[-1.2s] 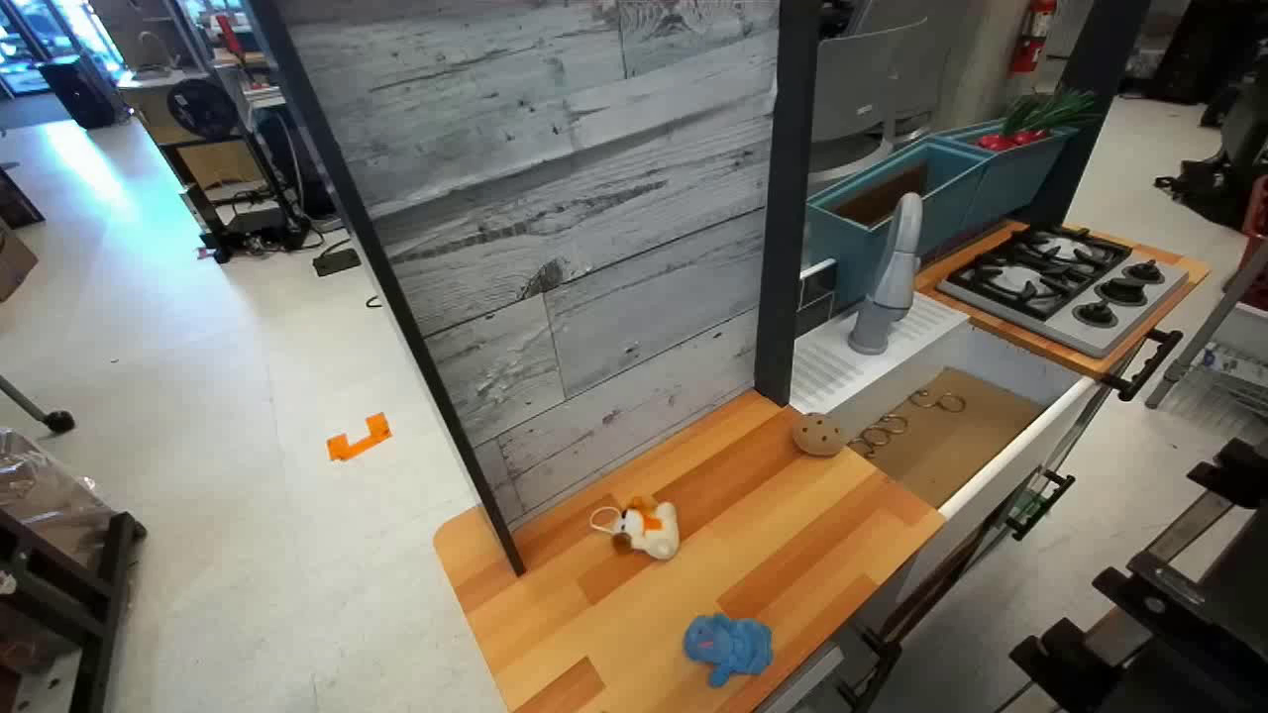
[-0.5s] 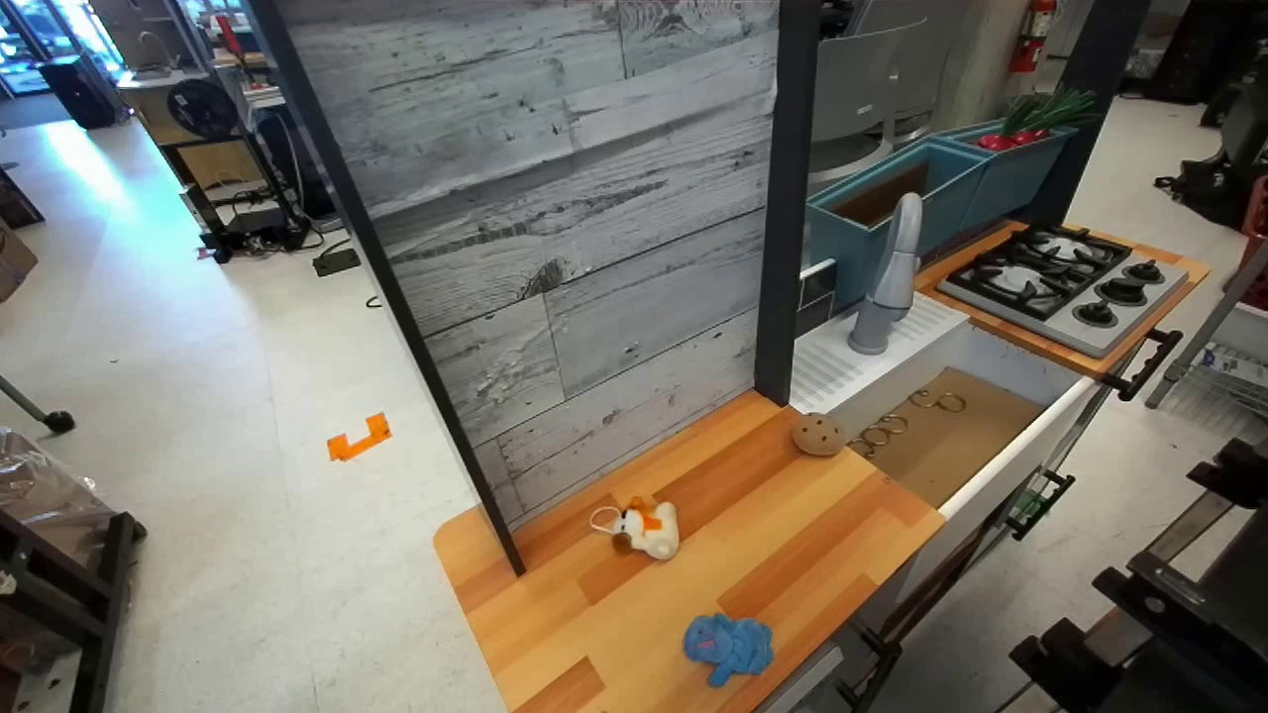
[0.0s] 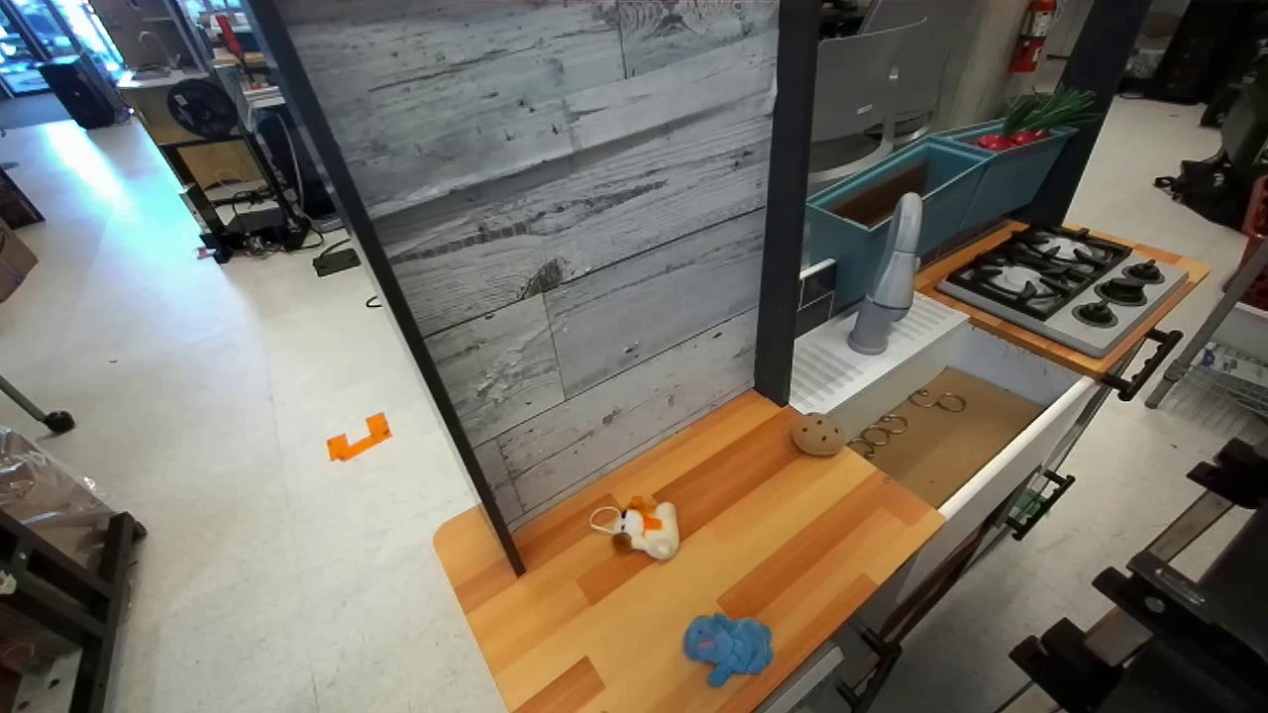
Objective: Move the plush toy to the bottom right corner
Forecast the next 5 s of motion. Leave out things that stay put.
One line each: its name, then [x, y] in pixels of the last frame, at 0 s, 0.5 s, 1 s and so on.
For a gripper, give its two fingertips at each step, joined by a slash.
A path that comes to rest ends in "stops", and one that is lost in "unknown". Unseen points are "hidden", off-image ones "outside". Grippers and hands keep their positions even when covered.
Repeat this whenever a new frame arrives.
white and brown plush dog: [646, 529] [646, 529] [646, 529] [646, 529] [646, 529] [646, 529] [646, 529] [647, 529] [672, 524] [747, 539] [810, 532]
gripper: outside outside [880, 205]/[813, 289] [762, 380]/[699, 470] [701, 446]/[644, 528] [682, 473]/[627, 550] [680, 494]/[632, 569] [668, 523]/[648, 555] [678, 523]/[671, 536] [759, 540]/[753, 554] [826, 543]/[821, 558]

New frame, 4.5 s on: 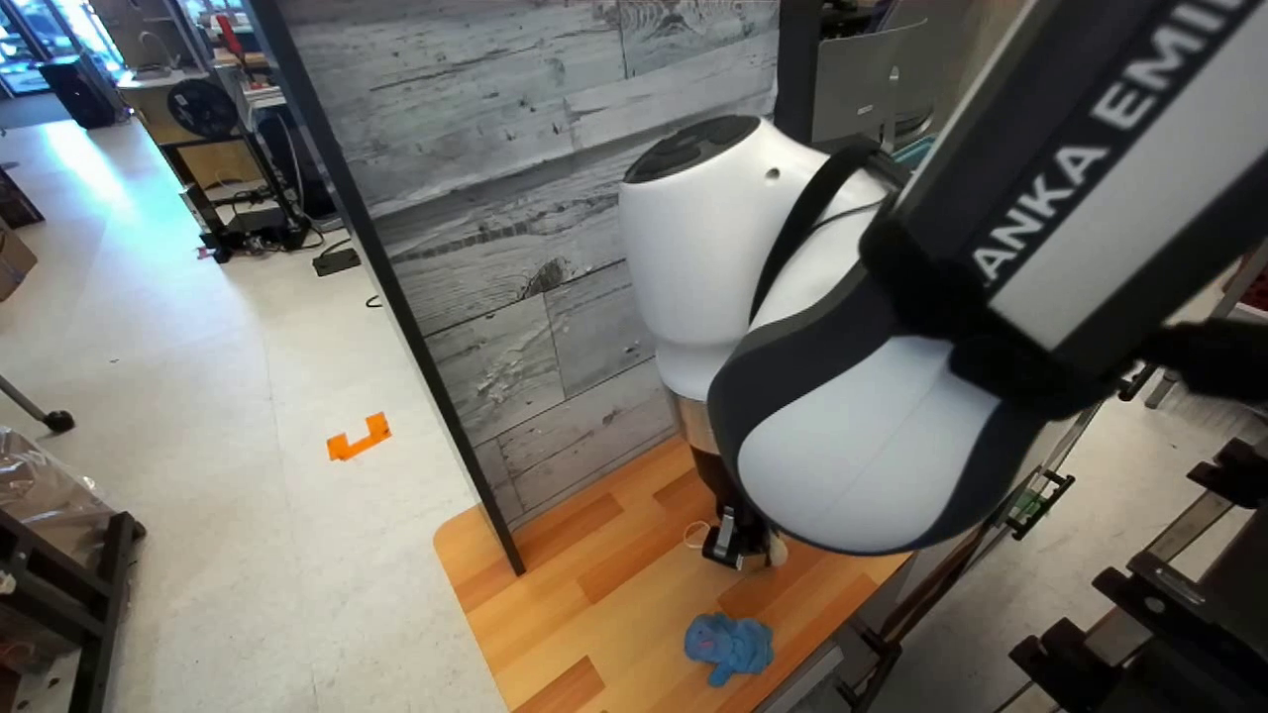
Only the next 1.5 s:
white and brown plush dog: [753, 541] [814, 531] [851, 520] [853, 510]
gripper: [764, 542]/[758, 556] [830, 541]/[824, 556] [863, 523]/[857, 537] [868, 511]/[861, 524]

